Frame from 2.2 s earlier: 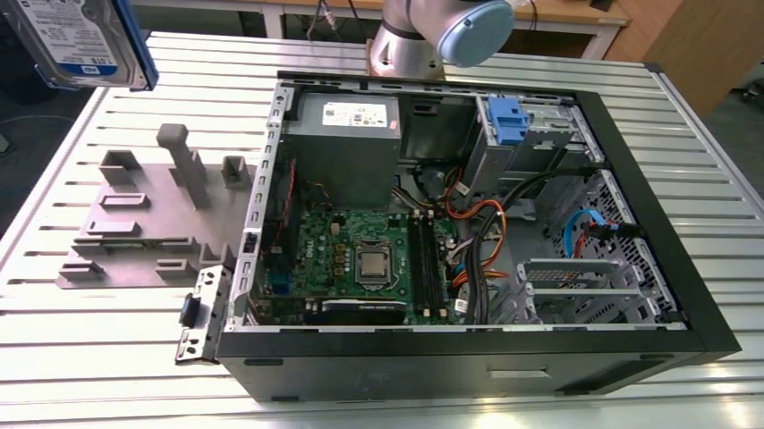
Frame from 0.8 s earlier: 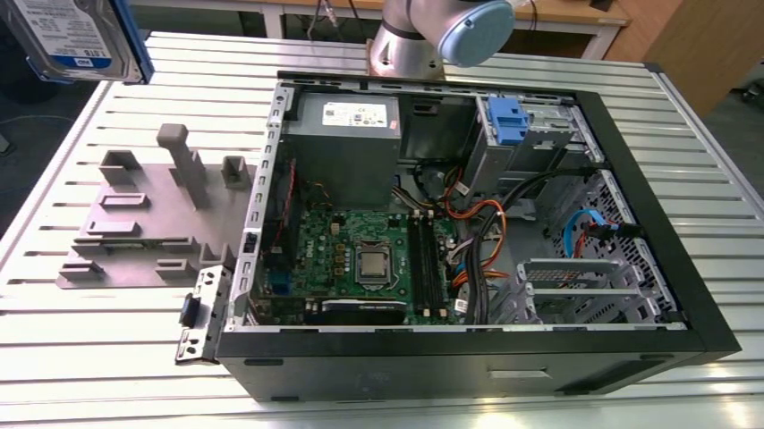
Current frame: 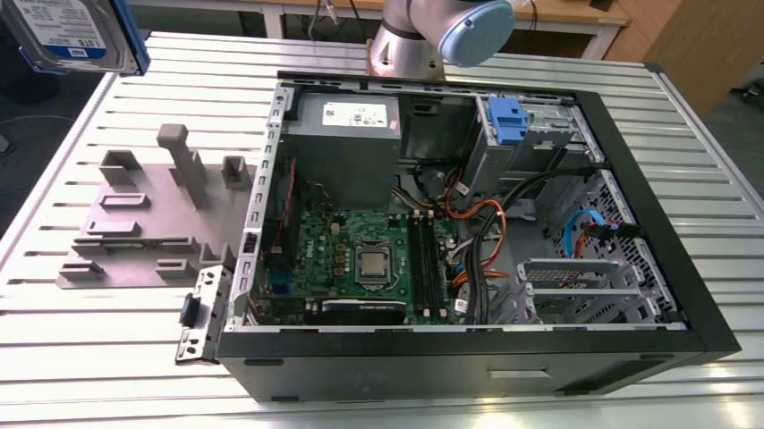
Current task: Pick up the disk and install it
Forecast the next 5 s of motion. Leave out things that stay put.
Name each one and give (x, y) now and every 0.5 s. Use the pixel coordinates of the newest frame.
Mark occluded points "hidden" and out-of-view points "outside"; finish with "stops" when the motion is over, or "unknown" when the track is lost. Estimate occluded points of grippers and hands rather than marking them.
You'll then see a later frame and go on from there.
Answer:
hard disk in blue caddy: (74, 32) (73, 33) (70, 35) (68, 36) (66, 37) (67, 38) (74, 39) (82, 39) (91, 39) (97, 40) (104, 40)

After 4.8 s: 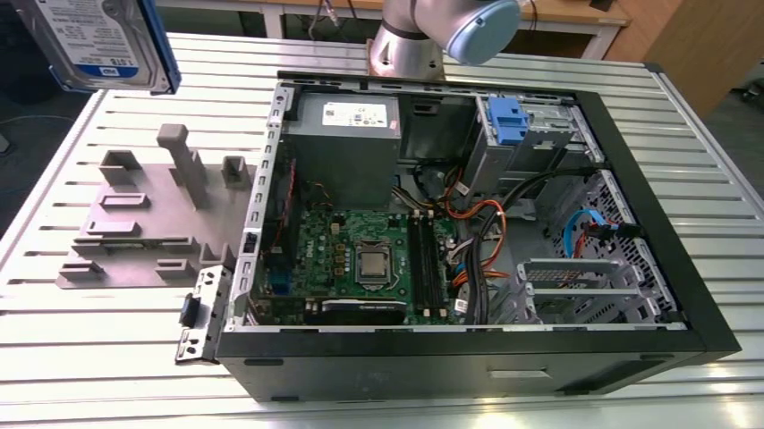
hard disk in blue caddy: (101, 40) (108, 40) (114, 40) (118, 40) (123, 40) (126, 40) (126, 40) (128, 40) stops

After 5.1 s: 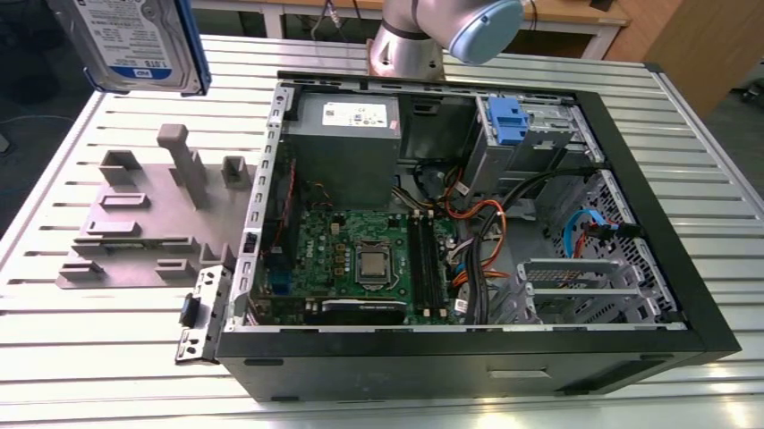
hard disk in blue caddy: (134, 40) (135, 40) (137, 40) (139, 40) (141, 40) (144, 40) (149, 40) (155, 41) (159, 42) stops

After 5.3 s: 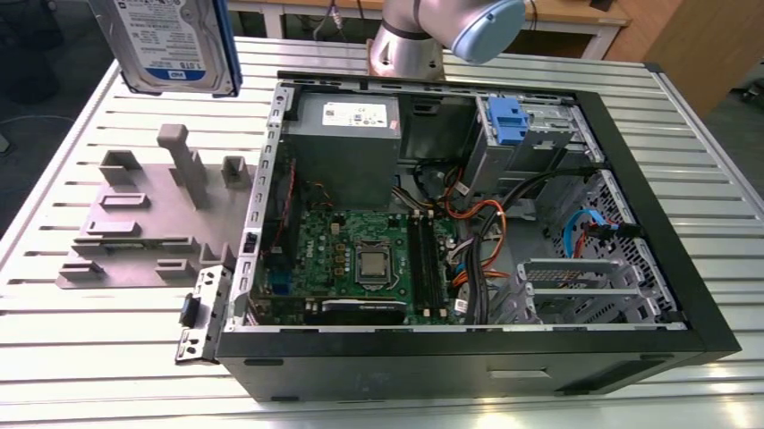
hard disk in blue caddy: (167, 42) (170, 42) (172, 42) (175, 42) (177, 42) (179, 42) (183, 42) (187, 42) (192, 42) (198, 43) (203, 43)

